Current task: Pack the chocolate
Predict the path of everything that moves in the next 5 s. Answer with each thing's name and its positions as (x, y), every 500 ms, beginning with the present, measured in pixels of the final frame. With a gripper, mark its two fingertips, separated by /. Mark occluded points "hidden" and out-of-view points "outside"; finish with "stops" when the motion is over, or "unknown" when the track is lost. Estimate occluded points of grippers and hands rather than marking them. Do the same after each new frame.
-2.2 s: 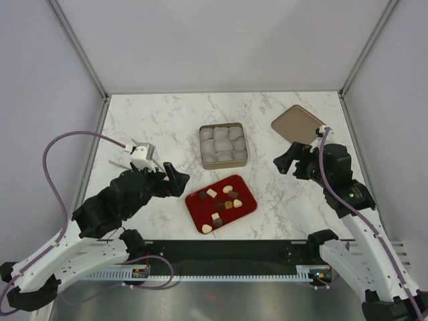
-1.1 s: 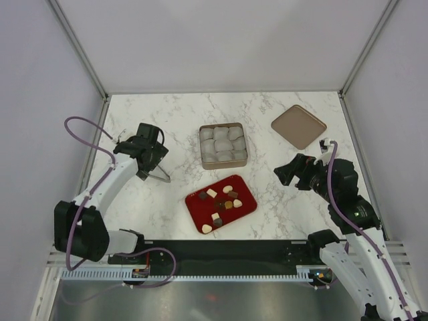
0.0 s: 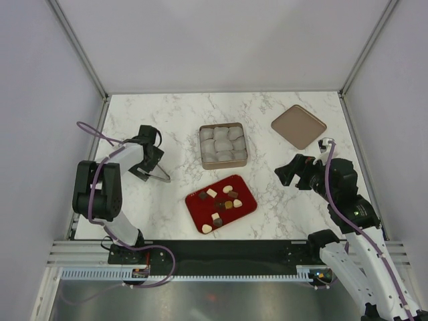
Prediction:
metal tongs: (143, 164) (143, 164) (149, 160) (155, 156) (166, 159) (184, 179) (188, 200) (185, 202) (187, 205) stops
robot's left gripper: (146, 177)/(157, 161) (144, 176)/(154, 161) (142, 176)/(151, 164) (145, 165)/(158, 156) (161, 162)/(174, 159) (179, 181)/(187, 183) (184, 203)/(190, 206) (178, 205)/(186, 210) (178, 207)/(188, 212) (179, 208)/(190, 213) (181, 210)/(191, 215)
robot's right gripper: (276, 170)/(296, 171) (276, 169)/(296, 171) (276, 169)/(296, 171) (277, 171)/(296, 172) (278, 169)/(298, 170) (281, 167)/(302, 169) (281, 165)/(302, 167) stops

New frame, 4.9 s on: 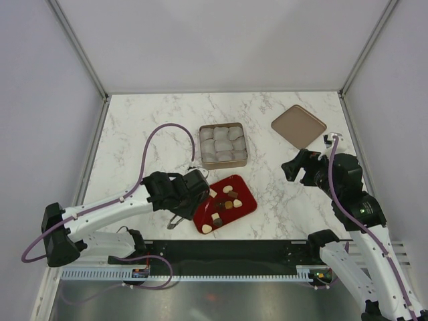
metal tongs: (189, 207) (189, 206) (189, 204) (191, 187) (196, 145) (199, 135) (199, 136) (199, 137) (202, 164) (198, 196) (197, 201)
dark square chocolate: hidden hidden hidden (203, 191) hidden hidden hidden (205, 138) hidden (205, 138) (205, 138)
robot's left gripper: (181, 210)/(191, 214) (180, 212)/(190, 217) (182, 213)/(189, 216) (191, 193)/(199, 196) (193, 144)/(201, 146) (194, 138)/(201, 140) (193, 138)/(202, 140) (193, 137)/(202, 140) (196, 168)/(205, 173) (188, 198)/(198, 204) (188, 201)/(198, 206)

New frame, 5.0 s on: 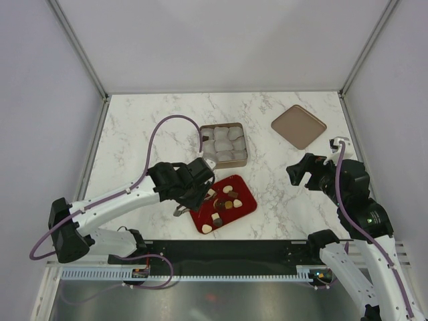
metal tongs: (197, 201) (199, 201) (199, 199) (206, 165) (211, 138) (212, 137) (212, 139) (207, 152) (202, 167) (204, 191) (207, 193)
white rectangular chocolate: (211, 193) (211, 192) (211, 190) hidden hidden hidden hidden hidden (220, 136) stops
robot's left gripper: (188, 201)/(198, 207) (191, 202)/(201, 207) (192, 201)/(200, 205) (210, 163)/(218, 167) (205, 139)/(212, 141) (205, 138)/(212, 140) (205, 138)/(214, 141) (204, 137)/(214, 140) (196, 165)/(206, 170) (196, 192)/(204, 198) (200, 192)/(208, 198)

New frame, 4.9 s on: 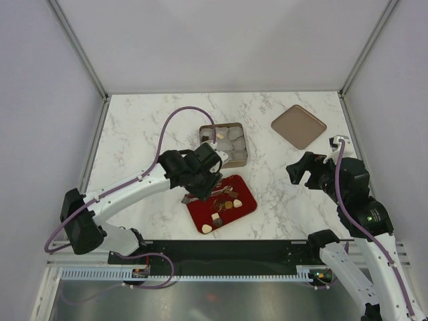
metal tongs: (207, 193) (208, 193) (209, 193) (211, 184) (215, 164) (219, 143) (222, 133) (223, 134) (218, 143) (213, 163) (216, 190)
white oval chocolate: (227, 189) (227, 189) (228, 188) (229, 179) (230, 158) (231, 136) (233, 126) (234, 129) stops
robot's left gripper: (200, 192)/(208, 198) (202, 192)/(211, 198) (203, 193)/(210, 198) (208, 185)/(214, 189) (223, 145)/(230, 148) (215, 134)/(222, 136) (217, 135)/(224, 137) (217, 136)/(225, 139) (212, 139)/(221, 142) (209, 170)/(217, 176) (210, 190)/(218, 197)

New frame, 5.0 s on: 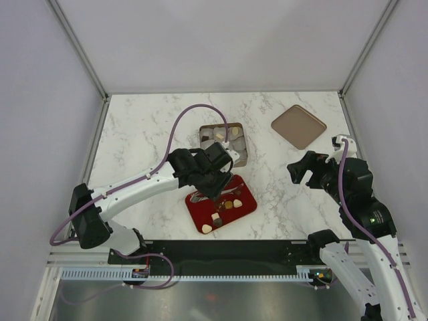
metal tongs: (216, 193) (216, 195) (219, 197) (219, 197) (220, 180) (222, 152) (223, 148) (223, 147) (224, 147) (224, 147) (215, 152)
brown rectangular chocolate: (236, 191) (236, 191) (236, 191) (236, 191) (236, 172) (237, 140) (236, 140) (236, 141) (237, 144) stops
robot's left gripper: (210, 191)/(218, 197) (209, 194)/(217, 201) (214, 194)/(223, 201) (215, 196)/(222, 201) (215, 185)/(222, 190) (217, 151)/(224, 155) (216, 146)/(223, 149) (217, 148)/(225, 151) (217, 149)/(226, 152) (217, 148)/(226, 152) (206, 151)/(215, 155)

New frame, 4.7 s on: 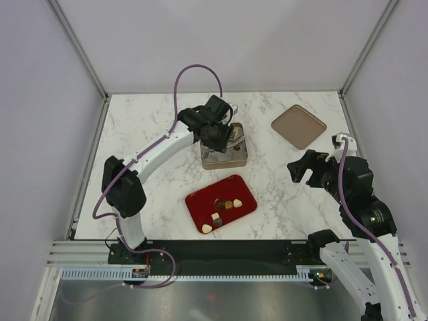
metal tongs: (223, 146) (208, 158) (213, 186) (213, 199) (216, 204) (216, 205) (216, 202) (217, 199) (217, 201) (216, 204) (215, 205)
robot's left gripper: (216, 148)/(225, 151) (201, 160)/(210, 164) (206, 188)/(214, 194) (206, 198)/(215, 206) (209, 201)/(218, 209) (209, 203)/(217, 210) (210, 202)/(216, 208) (215, 193)/(222, 198) (211, 195)/(219, 202) (210, 202)/(218, 209) (210, 203)/(217, 209)

